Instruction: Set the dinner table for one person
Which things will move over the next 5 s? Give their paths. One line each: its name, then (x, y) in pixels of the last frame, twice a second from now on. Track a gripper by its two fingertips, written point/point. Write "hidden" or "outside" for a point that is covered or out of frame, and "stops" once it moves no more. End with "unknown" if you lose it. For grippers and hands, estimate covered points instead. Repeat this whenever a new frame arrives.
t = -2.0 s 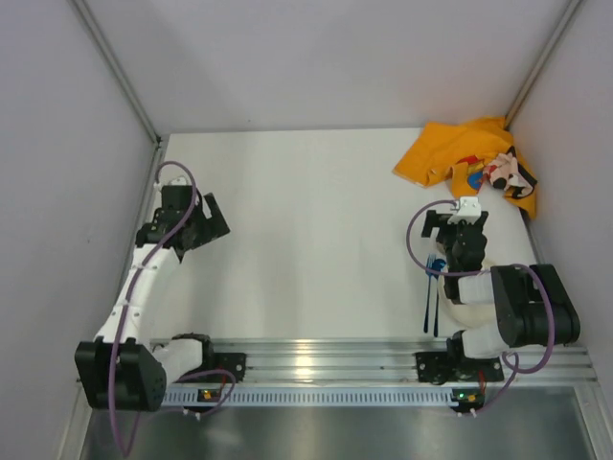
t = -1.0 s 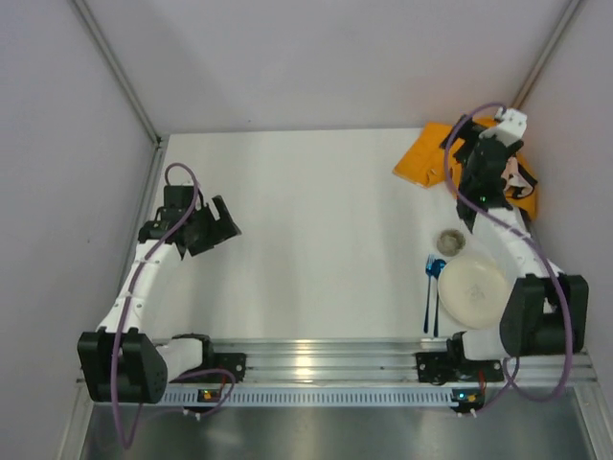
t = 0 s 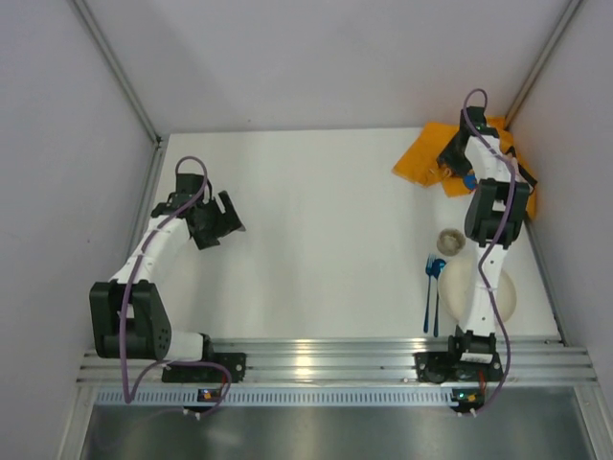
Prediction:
orange Mickey Mouse placemat: (468, 162) (454, 164) (360, 195) (340, 201) (339, 201) (318, 209) (301, 217) stops
small speckled cup: (450, 241) (450, 241) hidden (450, 241) (450, 241) (450, 241) (450, 241) (450, 241) (438, 230) (381, 162) (362, 177)
robot's left gripper: (219, 242)/(244, 229) (215, 240)/(240, 226) (208, 237)/(235, 224) (258, 245)/(285, 240) (275, 248)/(279, 247) (241, 251)/(241, 251) (208, 239)/(240, 243) (202, 231)/(236, 230) (202, 236)/(237, 236) (207, 237)/(242, 236) (201, 240)/(236, 238)
robot's right gripper: (441, 168)/(451, 176) (407, 174)/(407, 174) (282, 191)/(309, 201) (378, 169)/(407, 183) (416, 188)/(446, 204) (415, 210)/(444, 226) (446, 217)/(478, 234) (453, 239)/(472, 248) (459, 247)/(460, 248) (381, 162)/(382, 163) (366, 180)/(376, 183)

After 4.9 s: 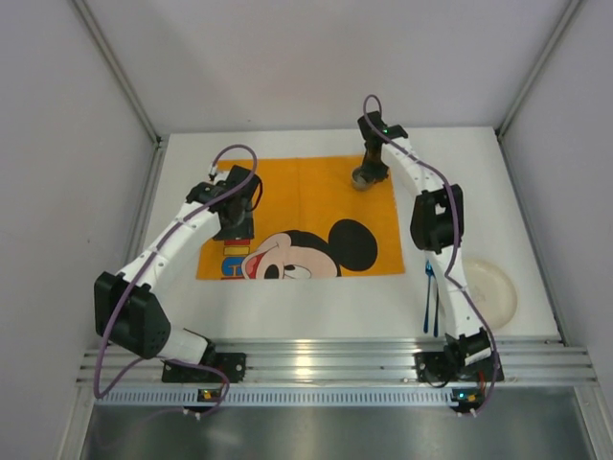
cream plate: (477, 290) (477, 290) (477, 290) (475, 290) (465, 251) (461, 241) (461, 240) (453, 226) (379, 146) (289, 213) (292, 218)
robot's left gripper: (201, 239)/(237, 238) (202, 241)/(237, 240) (214, 248)/(249, 249) (215, 254)/(250, 255) (213, 255)/(248, 256) (214, 254)/(249, 254) (217, 255)/(251, 255) (216, 256)/(251, 257) (212, 244)/(248, 242) (198, 257)/(235, 250) (193, 262)/(230, 254)
robot's right gripper: (368, 181)/(374, 182) (371, 162)/(400, 168) (478, 250)/(501, 276) (461, 260)/(479, 287) (428, 203)/(444, 226) (468, 197)/(484, 223) (476, 249)/(489, 275) (472, 254)/(473, 255) (411, 165)/(412, 166) (314, 219)/(314, 220) (312, 220)/(340, 223)

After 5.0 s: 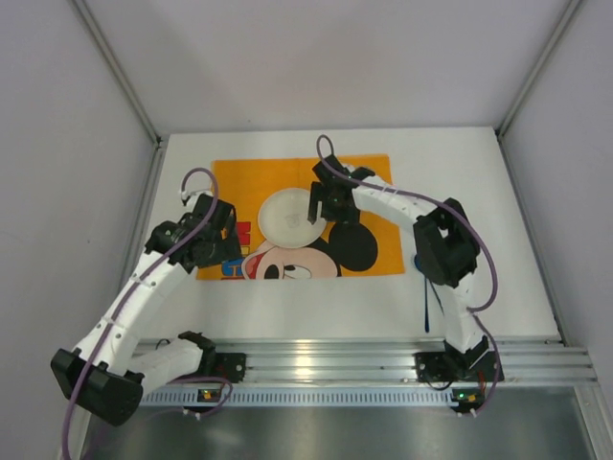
blue spoon: (433, 288) (433, 288) (433, 288) (426, 287) (425, 275) (374, 234) (341, 222) (342, 227) stops
robot's right gripper: (315, 221)/(343, 224) (416, 248)/(441, 256) (426, 271)/(442, 276) (428, 273)/(430, 273) (429, 263)/(429, 263) (376, 217)/(376, 217) (339, 208)/(339, 208) (337, 214)/(352, 215) (400, 247)/(415, 251) (422, 275)/(432, 279) (428, 264)/(438, 270)

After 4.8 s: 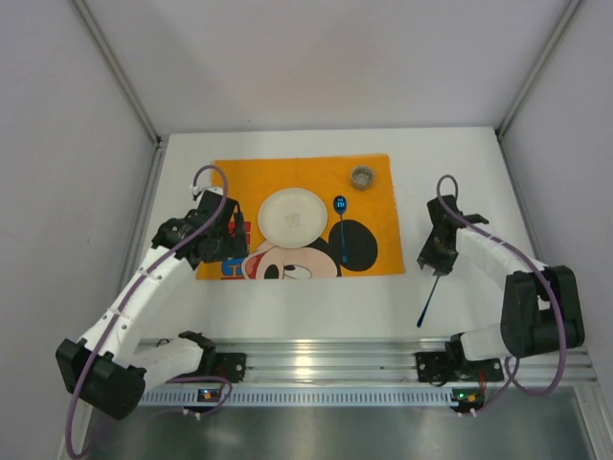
blue fork: (432, 290) (432, 290) (434, 292) (352, 247) (249, 196) (242, 225) stops
robot's left gripper: (202, 256)/(238, 251) (202, 257)/(239, 252) (202, 257)/(239, 252) (202, 250)/(239, 245) (189, 248)/(228, 239) (174, 266)/(213, 253) (173, 264)/(213, 251) (174, 214)/(215, 206) (202, 235)/(235, 235) (202, 230)/(233, 227) (203, 233)/(233, 230)
robot's right gripper: (425, 267)/(435, 272) (434, 280)/(444, 286) (438, 288)/(440, 289) (415, 240)/(415, 240) (246, 194)/(247, 194) (242, 217)/(242, 217) (235, 216)/(245, 218) (266, 183)/(295, 175) (370, 227)/(404, 224) (399, 229)/(435, 233) (402, 227)/(438, 233)

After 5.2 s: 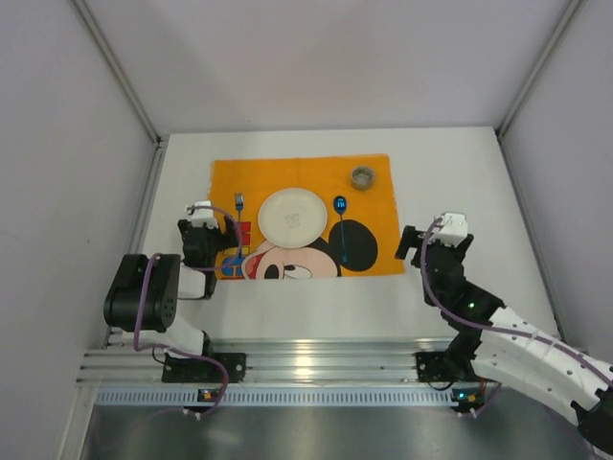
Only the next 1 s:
robot's right gripper: (406, 232)/(443, 236) (429, 243)/(464, 244) (423, 221)/(456, 219)

